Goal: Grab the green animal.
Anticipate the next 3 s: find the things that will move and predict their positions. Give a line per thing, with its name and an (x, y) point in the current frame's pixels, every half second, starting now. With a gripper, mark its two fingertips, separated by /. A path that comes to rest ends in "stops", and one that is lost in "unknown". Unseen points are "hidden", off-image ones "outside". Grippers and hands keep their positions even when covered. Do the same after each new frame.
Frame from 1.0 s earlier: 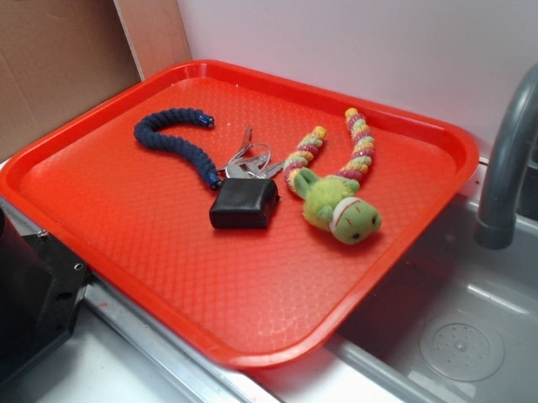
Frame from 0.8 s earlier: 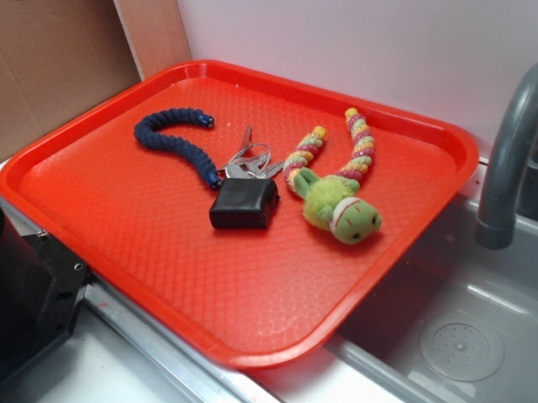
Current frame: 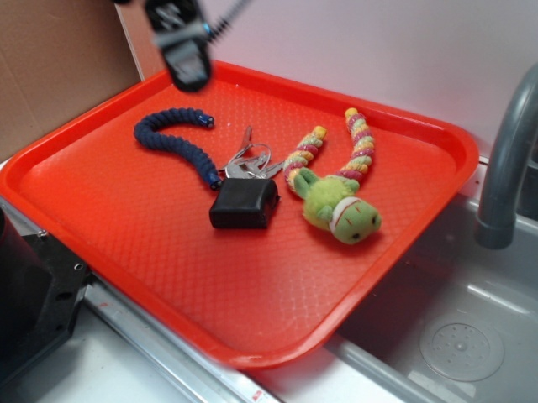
green plush animal: (338, 207) (338, 207) (333, 200) (316, 189) (256, 134) (103, 30) (39, 1)
robot's right gripper: (201, 50)/(207, 83) (348, 152)/(339, 208) (343, 193)/(328, 246) (327, 200)/(319, 243) (257, 131)/(257, 157) (77, 31)/(90, 44) outside

